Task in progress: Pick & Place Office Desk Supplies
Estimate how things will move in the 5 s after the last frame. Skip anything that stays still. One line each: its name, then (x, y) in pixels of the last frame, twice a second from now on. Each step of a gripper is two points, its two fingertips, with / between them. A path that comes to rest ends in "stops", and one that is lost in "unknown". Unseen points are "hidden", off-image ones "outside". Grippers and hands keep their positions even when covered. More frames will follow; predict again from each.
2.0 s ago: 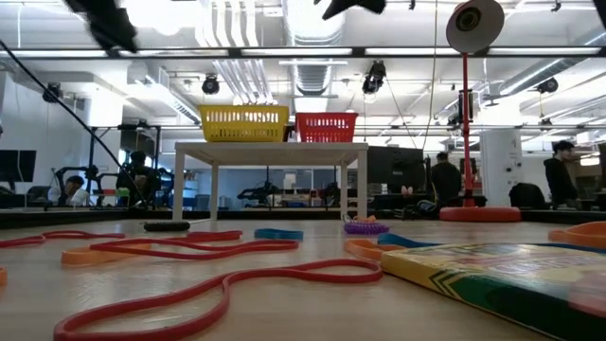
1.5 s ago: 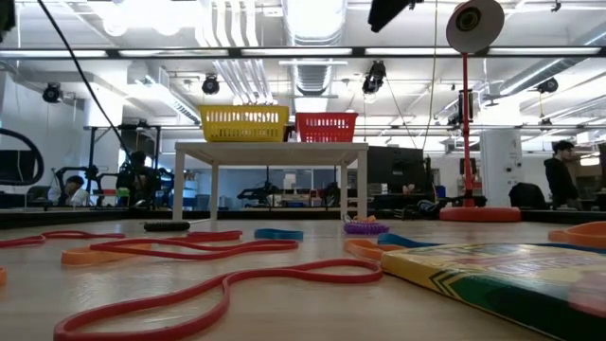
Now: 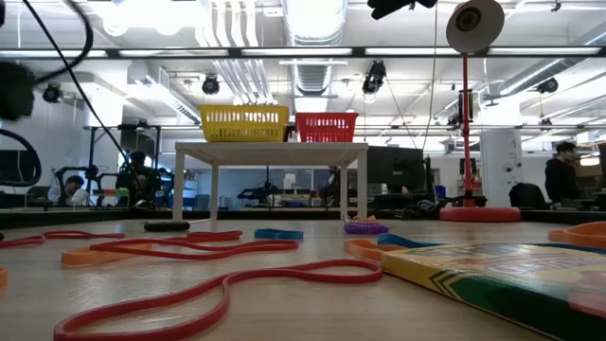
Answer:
yellow and green crayon box: hidden hidden (13, 182) (8, 219) (11, 224) (11, 225) (8, 228) hidden hidden hidden hidden
purple spiral hair tie: hidden (8, 254) (15, 254) (19, 254) stops
robot's left gripper: outside outside (21, 82)/(21, 82) (12, 76)/(12, 76) outside outside outside outside (110, 65)/(97, 39) outside outside
robot's right gripper: (371, 9)/(374, 18) outside/(338, 14) (231, 17)/(233, 59) (90, 57)/(106, 96) outside outside outside (28, 80)/(29, 80) outside outside outside

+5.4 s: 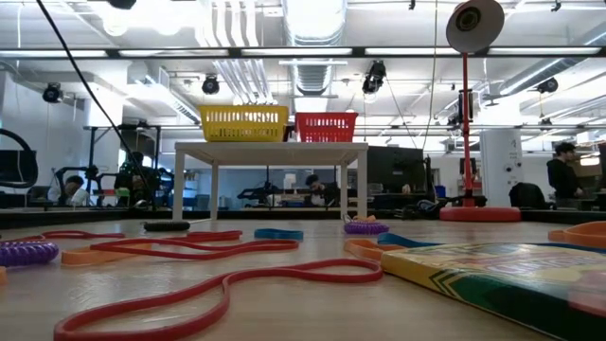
yellow and green crayon box: hidden (121, 4) (117, 3) (114, 5) (132, 6) (222, 9) (257, 62) (248, 104) (241, 114) stops
robot's left gripper: outside (132, 2)/outside (131, 4)/outside (122, 15)/(116, 5) (124, 15)/(118, 5) outside (175, 39)/(181, 24) (176, 89)/(180, 88) (178, 101)/(181, 102) stops
robot's right gripper: outside outside outside outside outside outside (261, 55)/(262, 56) (255, 94)/(256, 96) (253, 105)/(257, 110) (243, 91)/(256, 107) (245, 94)/(257, 108)

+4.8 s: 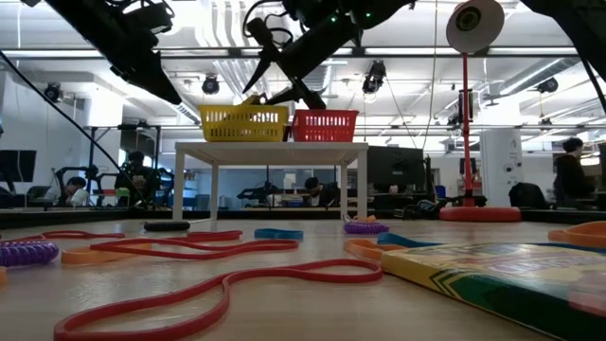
yellow and green crayon box: (239, 115) (240, 123) (241, 128) stops
purple spiral hair tie: (365, 228) (365, 228) (365, 228) (365, 228) (365, 228) (362, 227) (353, 222) (330, 141) (267, 28) hidden hidden
robot's left gripper: (179, 102)/(181, 102) (179, 102)/(181, 102) (179, 103)/(181, 102) (179, 102)/(182, 99) (179, 103)/(181, 99) (176, 103)/(177, 96) (176, 101)/(178, 92) (205, 59)/(205, 44) (248, 16)/outside (245, 4)/outside (240, 0)/outside
robot's right gripper: (245, 94)/(257, 108) (251, 98)/(263, 111) (270, 48)/(281, 59) (331, 33)/(340, 44) (399, 104)/(410, 116) (376, 210)/(392, 214) (358, 235)/(363, 235) (331, 129)/(332, 130) outside outside outside/(296, 0)

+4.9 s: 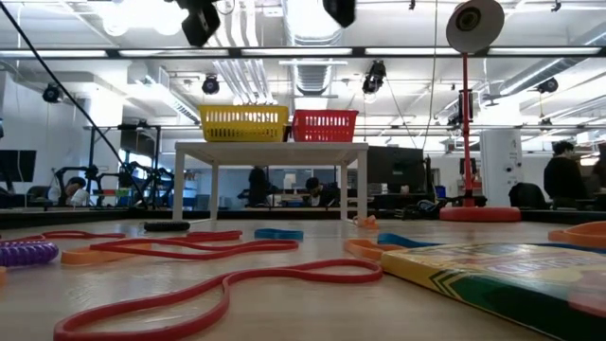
small pink binder clip: hidden hidden hidden hidden hidden hidden hidden hidden (490, 96) (368, 56) (333, 99)
robot's left gripper: outside (253, 82)/(254, 82) (240, 129)/(242, 128) (236, 123)/(244, 119) (223, 54)/(229, 47) (198, 62)/(201, 52) (197, 72)/(200, 62) (199, 71)/(202, 61) (196, 64)/(199, 51) (192, 47)/(193, 31) (196, 50)/(198, 36)
robot's right gripper: outside outside/(318, 2) outside outside/(329, 1) (436, 74)/(445, 84) outside outside outside (555, 149)/(555, 149) (341, 43)/(341, 43) (329, 108)/(329, 108)

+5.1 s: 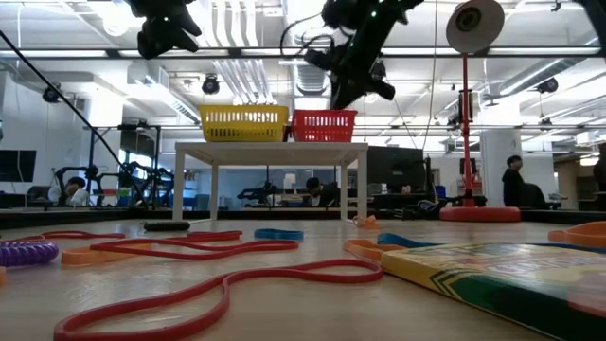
small orange binder clip: (562, 236) (562, 236) (562, 236) (562, 236) (562, 236) (519, 183) (461, 114) hidden hidden hidden hidden
robot's left gripper: (196, 51)/(198, 36) (195, 50)/(197, 35) (195, 48)/(195, 33) (194, 45)/(193, 28) (196, 46)/(197, 30) (199, 45)/(201, 29) (200, 44)/(204, 28) (200, 44)/(205, 27) (172, 64)/(177, 49) (147, 89)/(151, 75) (38, 129)/(41, 112)
robot's right gripper: (332, 117)/(332, 117) (328, 97)/(340, 101) (403, 43)/(417, 51) (556, 142)/(579, 148) (566, 241)/(586, 243) (586, 240)/(586, 240) (410, 82)/(410, 82) (321, 63)/(321, 63) (320, 118)/(320, 118) (317, 95)/(328, 100) (347, 13)/(358, 21)

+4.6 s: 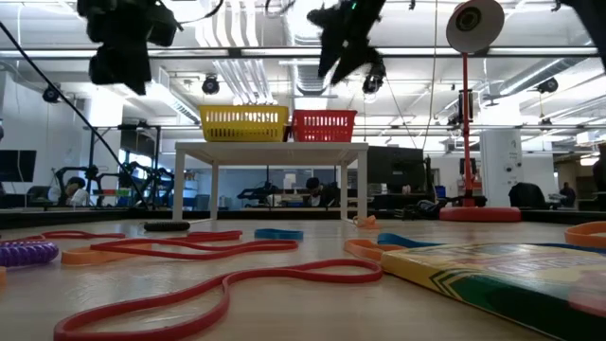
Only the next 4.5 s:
robot's left gripper: (142, 96)/(146, 83) (18, 142)/(24, 127) outside/(2, 189) outside outside (80, 54)/(81, 54) (255, 71)/(255, 71) (263, 133)/(264, 133) (263, 123)/(273, 119) (237, 42)/(244, 31)
robot's right gripper: (320, 77)/(331, 84) (355, 9)/(366, 18) (359, 16)/(370, 26) (356, 16)/(368, 25) (352, 11)/(364, 21) (359, 1)/(370, 12) outside outside outside outside/(377, 12)

